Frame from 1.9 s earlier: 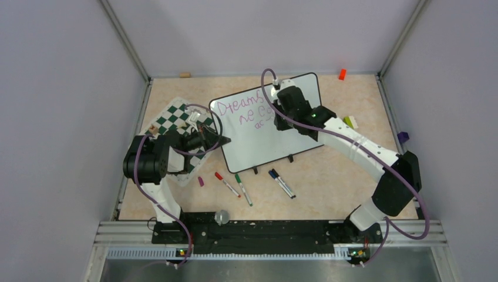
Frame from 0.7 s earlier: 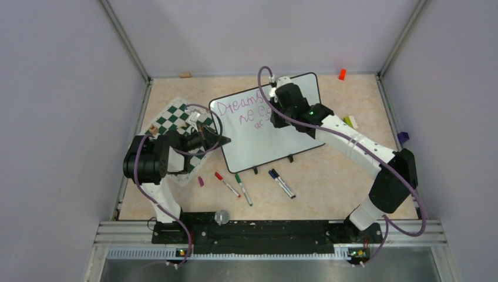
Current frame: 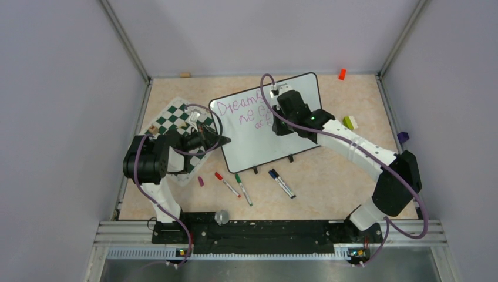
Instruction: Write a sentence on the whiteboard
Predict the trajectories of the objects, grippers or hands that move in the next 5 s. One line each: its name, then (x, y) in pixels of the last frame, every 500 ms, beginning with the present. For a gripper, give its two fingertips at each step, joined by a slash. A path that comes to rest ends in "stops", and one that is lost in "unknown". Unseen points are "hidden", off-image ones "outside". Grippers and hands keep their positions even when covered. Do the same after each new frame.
robot's right gripper: (275, 128)/(276, 127) (278, 123)/(279, 122) stops

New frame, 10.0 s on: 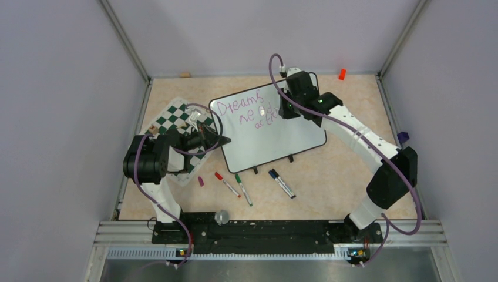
robot's right gripper: (281, 112)/(283, 112) (281, 115)/(282, 115) (287, 114)/(288, 113) (287, 114)/(288, 114) (289, 123)/(291, 123) (287, 116)/(289, 116) (288, 116)/(289, 115) (291, 122)/(293, 122) (294, 117)/(296, 117) (286, 131)/(287, 131) (279, 132)/(280, 132)

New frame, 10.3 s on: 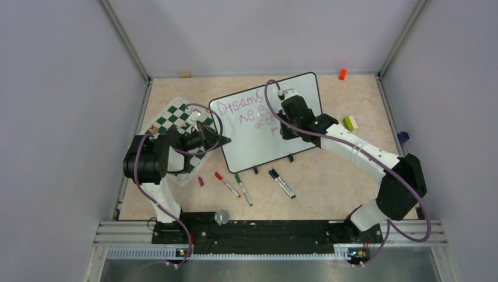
robot's right gripper: (283, 131)/(284, 131) (286, 138)/(287, 138) (288, 131)/(289, 130) (291, 130)/(292, 130) (289, 128)/(290, 128) (287, 131)/(288, 130) (292, 134)/(294, 134) (291, 128)/(292, 128) (286, 125)/(287, 125) (296, 121)/(297, 121) (297, 125)/(299, 125)

